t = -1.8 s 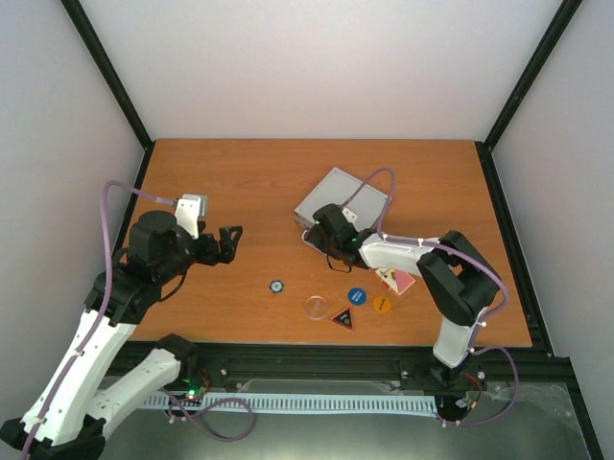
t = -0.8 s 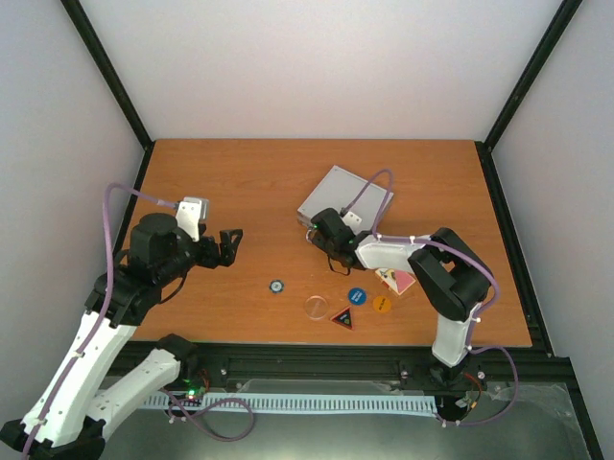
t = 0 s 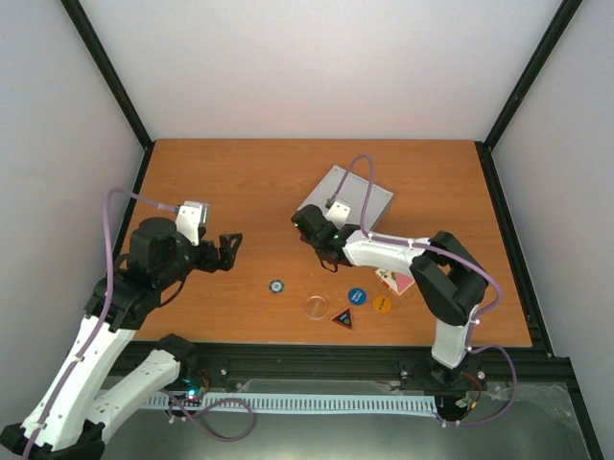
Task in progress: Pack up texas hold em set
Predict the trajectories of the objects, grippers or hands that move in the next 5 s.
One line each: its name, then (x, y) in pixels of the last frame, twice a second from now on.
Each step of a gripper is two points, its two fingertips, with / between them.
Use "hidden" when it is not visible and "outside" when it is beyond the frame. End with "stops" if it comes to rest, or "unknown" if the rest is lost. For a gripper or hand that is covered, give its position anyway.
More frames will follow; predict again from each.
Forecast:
aluminium poker case: (345, 207) (345, 207) (345, 207) (345, 207) (346, 205) (348, 202) (353, 196) (357, 190) (359, 183) (362, 176) (364, 174)
robot's right gripper: (314, 225)/(327, 231) (318, 213)/(352, 205) (325, 241)/(350, 219) (325, 238)/(347, 214) (323, 233)/(344, 210) (328, 229)/(349, 206) (334, 212)/(356, 190) (343, 188)/(368, 168) (360, 155)/(390, 139) (366, 135)/(396, 121) (371, 124)/(402, 111)

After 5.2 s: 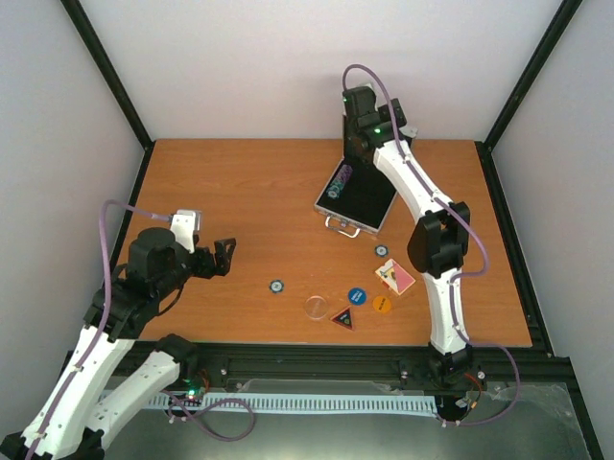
aluminium poker case: (365, 173) (361, 181) (359, 191) (359, 194) (359, 194) (354, 198) (340, 210) (327, 218) stops
robot's left gripper: (198, 237)/(235, 241) (198, 237)/(235, 241) (205, 238)/(241, 242) (214, 230)/(249, 234) (214, 225)/(249, 229) (213, 227)/(248, 230) (221, 237)/(254, 236) (236, 236)/(263, 225) (245, 242)/(270, 235) (255, 248)/(278, 242) (266, 237)/(289, 231)
robot's right gripper: (367, 122)/(400, 109) (383, 114)/(417, 103) (379, 124)/(412, 114) (364, 136)/(396, 131) (357, 153)/(384, 155) (351, 163)/(376, 166) (338, 192)/(363, 194) (332, 198)/(359, 197) (331, 186)/(361, 179) (330, 219)/(359, 206) (324, 222)/(352, 206)

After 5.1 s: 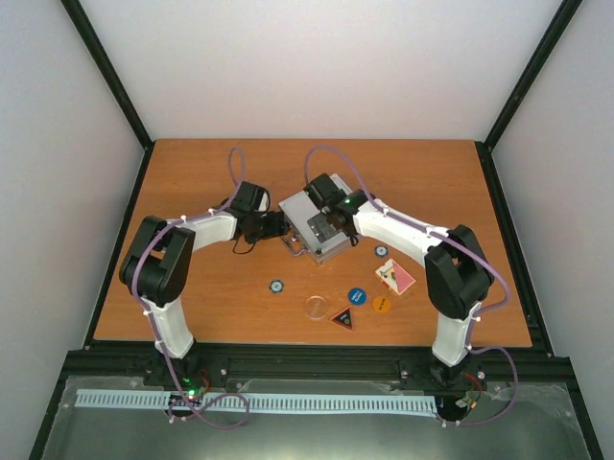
aluminium poker case: (327, 218) (331, 215) (332, 215) (334, 214) (337, 210) (342, 205) (353, 196) (363, 187) (370, 186) (369, 193) (369, 193)
robot's left gripper: (267, 234)/(290, 228) (270, 228)/(292, 223) (268, 233)/(290, 228) (267, 233)/(288, 228) (267, 231)/(288, 226) (267, 231)/(288, 226) (265, 234)/(286, 229) (263, 235)/(283, 230) (260, 238)/(281, 233) (258, 240)/(279, 236) (246, 246)/(270, 241)
robot's right gripper: (321, 228)/(349, 210) (313, 236)/(340, 216) (306, 239)/(331, 218) (303, 240)/(326, 219) (308, 227)/(332, 207) (317, 211)/(342, 191) (345, 186)/(373, 171) (373, 167)/(403, 156) (392, 136)/(425, 129) (389, 138)/(422, 130) (376, 162)/(407, 159)

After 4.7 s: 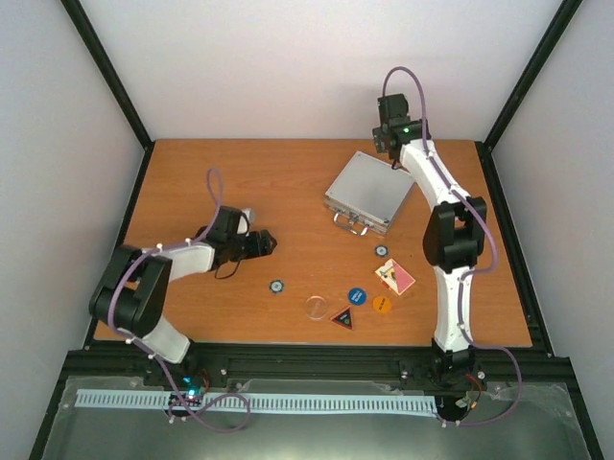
aluminium poker case: (369, 193) (369, 193) (357, 201) (325, 220) (323, 221) (326, 219) (328, 218) (325, 220) stops
robot's left gripper: (254, 247)/(276, 242) (244, 246)/(268, 241) (244, 249)/(268, 245) (247, 249)/(271, 244) (249, 241)/(274, 236) (261, 231)/(285, 226) (264, 228)/(287, 225) (271, 226)/(286, 224) (253, 251)/(261, 250) (270, 246)/(270, 246) (282, 247)/(282, 247)
robot's right gripper: (388, 139)/(421, 133) (364, 167)/(393, 166) (358, 179)/(385, 178) (326, 210)/(354, 207) (335, 214)/(364, 207) (333, 221)/(364, 208) (322, 229)/(351, 210) (312, 235)/(339, 214) stops

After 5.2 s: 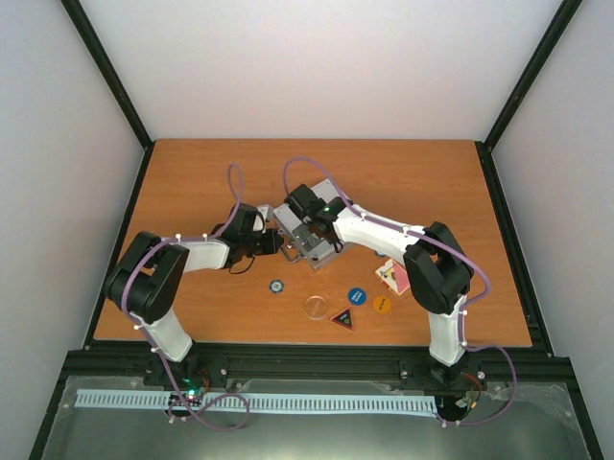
aluminium poker case: (322, 222) (323, 222) (323, 221) (322, 219) (318, 210) (313, 202) (314, 191) (316, 183) stops
robot's right gripper: (308, 235)/(335, 215) (306, 232)/(334, 212) (301, 254)/(328, 231) (306, 257)/(331, 233) (314, 242)/(340, 220) (324, 208)/(354, 189) (337, 164)/(371, 151) (348, 156)/(380, 145) (347, 142)/(380, 132) (335, 159)/(366, 148) (335, 158)/(366, 146)

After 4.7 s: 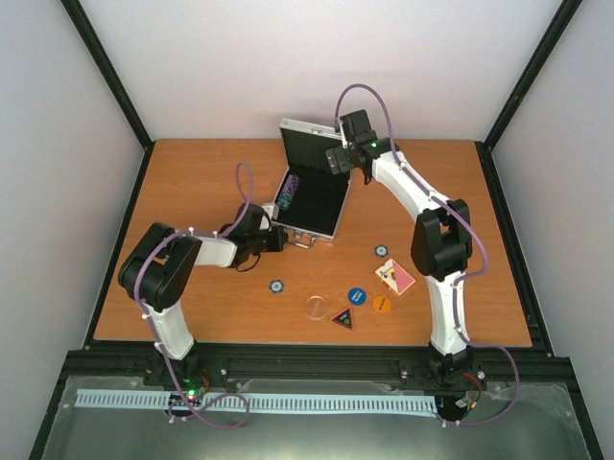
robot's left gripper: (286, 237)/(286, 237) (284, 239)/(284, 239) (284, 240)/(284, 240) (284, 240)/(284, 240) (285, 239)/(285, 239) (281, 243)/(282, 243) (267, 235)/(281, 236) (252, 216)/(283, 218) (245, 215)/(276, 217) stops
robot's right gripper: (335, 159)/(366, 148) (336, 155)/(367, 144) (336, 152)/(365, 141) (337, 155)/(364, 143) (341, 167)/(368, 154) (355, 172)/(386, 162) (363, 186)/(395, 182) (372, 238)/(405, 237) (369, 256)/(396, 253) (371, 254)/(395, 252) (375, 253)/(391, 251)

